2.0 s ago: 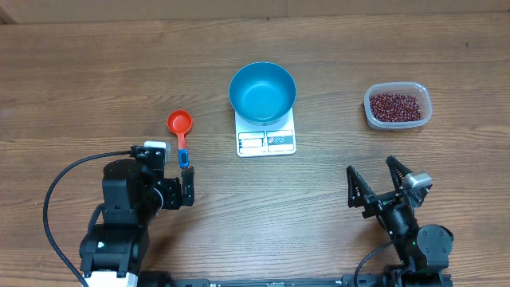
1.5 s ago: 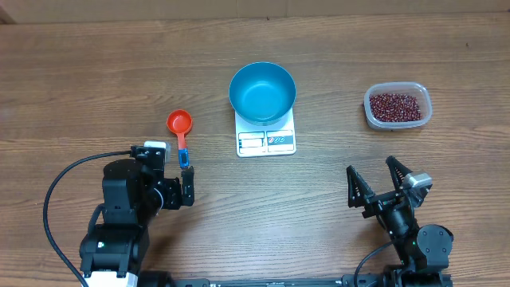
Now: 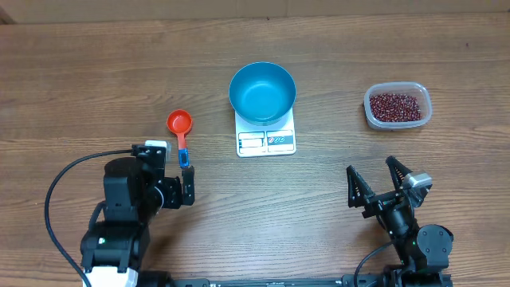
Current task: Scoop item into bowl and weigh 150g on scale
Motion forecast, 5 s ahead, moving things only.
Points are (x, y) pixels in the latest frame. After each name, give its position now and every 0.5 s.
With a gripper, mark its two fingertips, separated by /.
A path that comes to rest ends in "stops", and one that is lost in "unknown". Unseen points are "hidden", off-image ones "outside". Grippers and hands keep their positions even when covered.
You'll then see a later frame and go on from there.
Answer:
robot's left gripper: (151, 168)/(192, 171) (151, 164)/(192, 167) (149, 154)/(192, 160) (156, 158)/(197, 165) stops

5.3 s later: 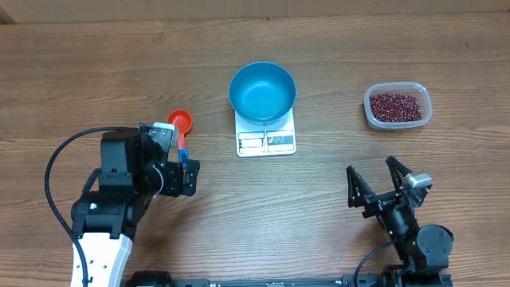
robot's left gripper: (157, 159)/(197, 165) (157, 159)/(197, 165) (157, 159)/(197, 165) (157, 159)/(197, 165) (157, 159)/(197, 165) (157, 158)/(197, 165) (157, 158)/(197, 165) (157, 155)/(197, 162) (158, 153)/(198, 159) (157, 132)/(196, 136) (148, 131)/(187, 132)

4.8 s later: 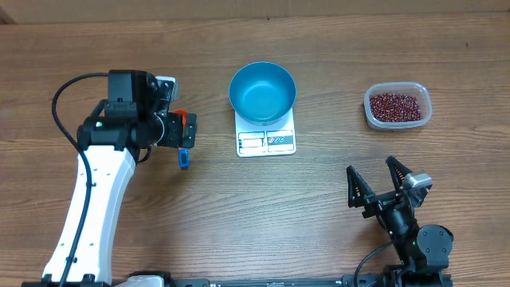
robot's left gripper: (155, 124)/(194, 128) (141, 140)/(180, 138) (138, 137)/(177, 136) (142, 133)/(179, 131) (143, 131)/(179, 128) (138, 128)/(174, 126) (147, 120)/(182, 121) (148, 117)/(183, 118) (147, 117)/(183, 118) (148, 120)/(183, 121) (149, 123)/(184, 123)

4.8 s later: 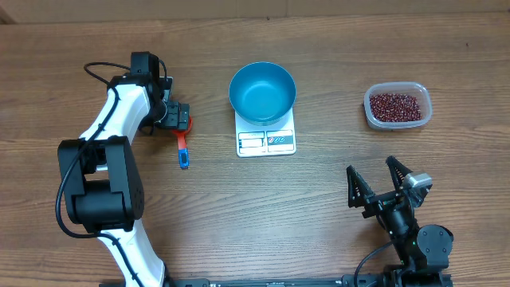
red scoop with blue handle tip: (181, 136) (181, 136) (181, 136) (181, 136) (181, 136) (181, 136) (180, 137) (177, 140) (176, 149) (175, 159) (173, 169)
robot's left gripper: (149, 123)/(184, 123) (149, 122)/(184, 123) (150, 124)/(184, 124) (151, 123)/(184, 124) (154, 124)/(181, 124) (162, 124)/(174, 124) (168, 124)/(169, 124) (168, 126)/(169, 126) (159, 110)/(159, 110) (150, 105)/(151, 105) (153, 162)/(153, 162)

